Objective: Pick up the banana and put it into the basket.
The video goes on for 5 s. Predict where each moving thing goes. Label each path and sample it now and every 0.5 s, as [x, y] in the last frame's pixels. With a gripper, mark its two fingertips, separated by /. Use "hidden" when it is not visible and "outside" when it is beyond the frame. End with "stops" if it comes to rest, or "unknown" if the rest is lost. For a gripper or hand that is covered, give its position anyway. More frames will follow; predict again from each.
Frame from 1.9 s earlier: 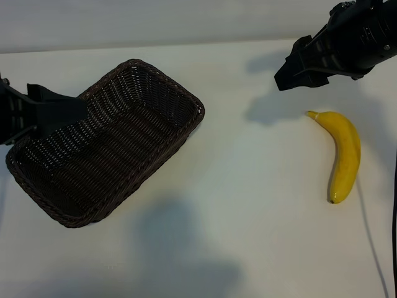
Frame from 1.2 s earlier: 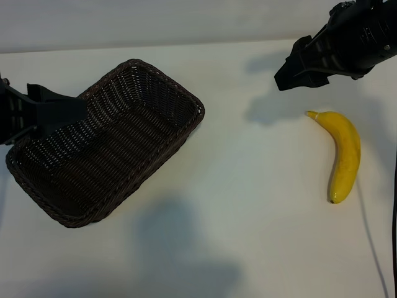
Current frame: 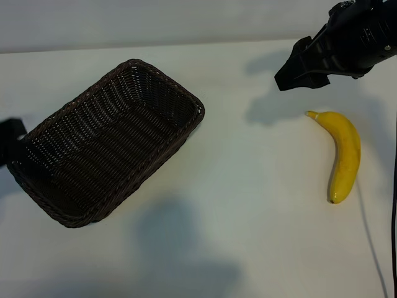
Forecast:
dark brown wicker basket: [105, 143] [105, 143] [105, 143] [107, 143] [118, 138] [154, 108] [184, 120] [198, 129] [198, 132] stops
robot's left gripper: outside/[21, 146] [1, 197]/[27, 176] [25, 195]/[48, 174] [38, 188]/[44, 182] [38, 174]/[45, 169] [74, 117]/[81, 114] [114, 128]/[121, 126] [135, 126]/[142, 124] [129, 128]/[136, 126] [122, 135]/[146, 128] [108, 120]/[134, 114]
robot's right gripper: [281, 81]/[310, 71] [281, 81]/[310, 71] [282, 82]/[310, 71] [284, 81]/[312, 70] [283, 80]/[312, 69] [283, 79]/[311, 68] [283, 79]/[312, 68] [284, 79]/[312, 68] [285, 77]/[313, 65] stops

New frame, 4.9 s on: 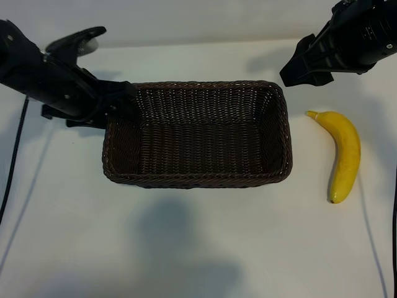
yellow banana: [343, 153] [343, 153] [343, 153] [343, 153] [343, 153] [343, 153] [343, 153] [343, 156] [348, 150] [346, 102] [294, 80]
robot's left gripper: [112, 122]/[138, 116] [86, 96]/[115, 93] [75, 120]/[106, 120] [79, 119]/[109, 119] stops
robot's right gripper: [287, 77]/[315, 65] [301, 76]/[330, 62] [342, 83]/[376, 68] [333, 122]/[361, 109] [328, 133]/[355, 122] [330, 139]/[356, 127] [336, 144]/[362, 136] [333, 151]/[352, 146] [338, 150]/[358, 145] [343, 93]/[365, 89] [278, 67]/[298, 65]

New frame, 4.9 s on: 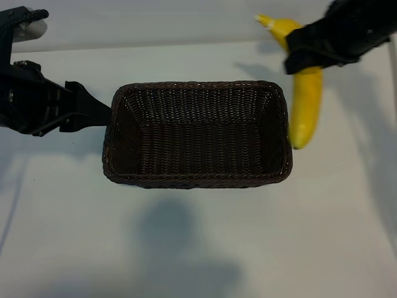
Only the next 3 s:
yellow banana: [301, 76] [252, 101] [232, 103] [231, 113] [230, 120] stops
robot's right gripper: [291, 68]/[311, 66] [237, 92]/[256, 87] [217, 94]/[235, 88] [213, 97]/[238, 88] [229, 93]/[257, 83] [257, 98]/[285, 86] [274, 97]/[302, 83]

